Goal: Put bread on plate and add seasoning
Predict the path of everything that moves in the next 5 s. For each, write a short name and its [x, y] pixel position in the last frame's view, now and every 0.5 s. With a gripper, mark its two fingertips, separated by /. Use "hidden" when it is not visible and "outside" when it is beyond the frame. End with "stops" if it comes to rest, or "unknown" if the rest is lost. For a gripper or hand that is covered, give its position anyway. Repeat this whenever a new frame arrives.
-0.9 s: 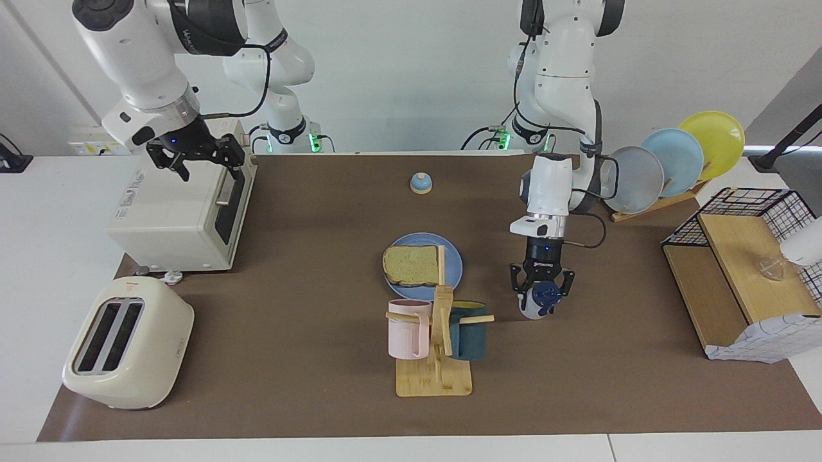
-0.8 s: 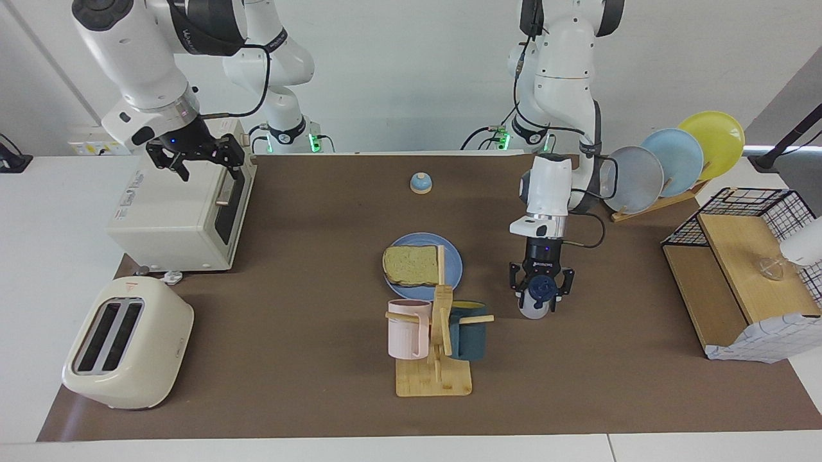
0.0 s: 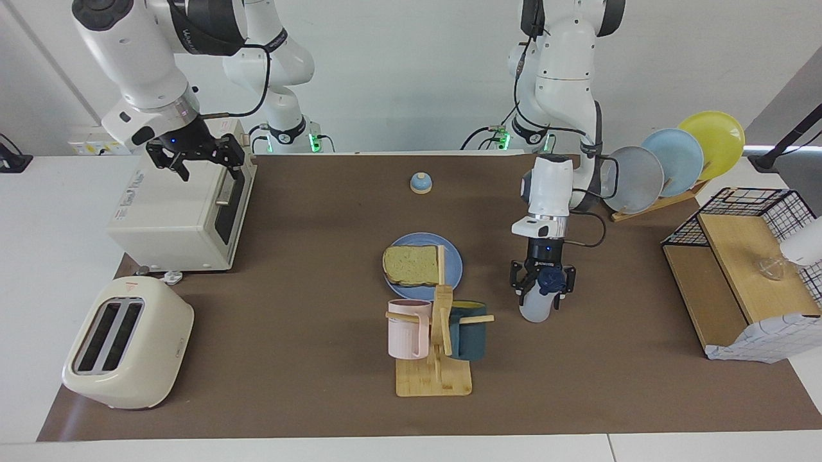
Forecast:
robot's left gripper: [525, 306]/[557, 309] [524, 304]/[560, 307] [522, 296]/[559, 300] [514, 272]/[550, 277] [484, 245]/[519, 254] [478, 237]/[514, 247] [490, 222]/[529, 232] [538, 211]/[580, 218] [595, 203]/[639, 205] [626, 202]/[669, 199] [629, 199]/[671, 196]

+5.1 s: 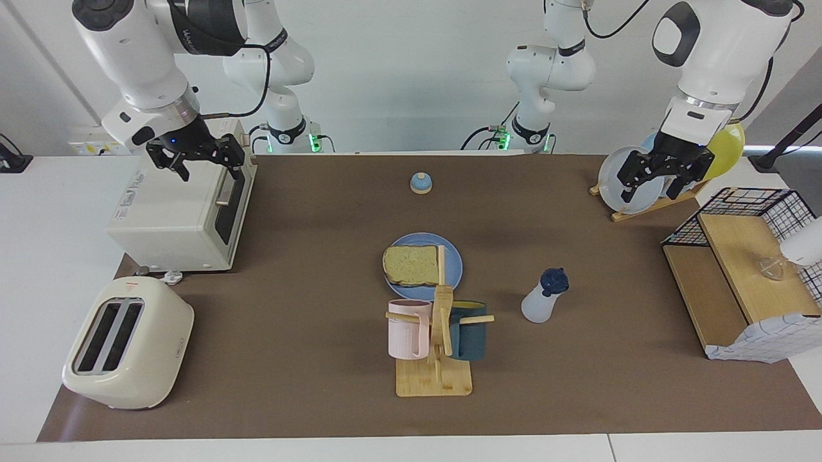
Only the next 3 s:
robot's left gripper: [626, 198]/[669, 195] [620, 195]/[663, 192] [609, 194]/[652, 191] [619, 187]/[663, 186] stops

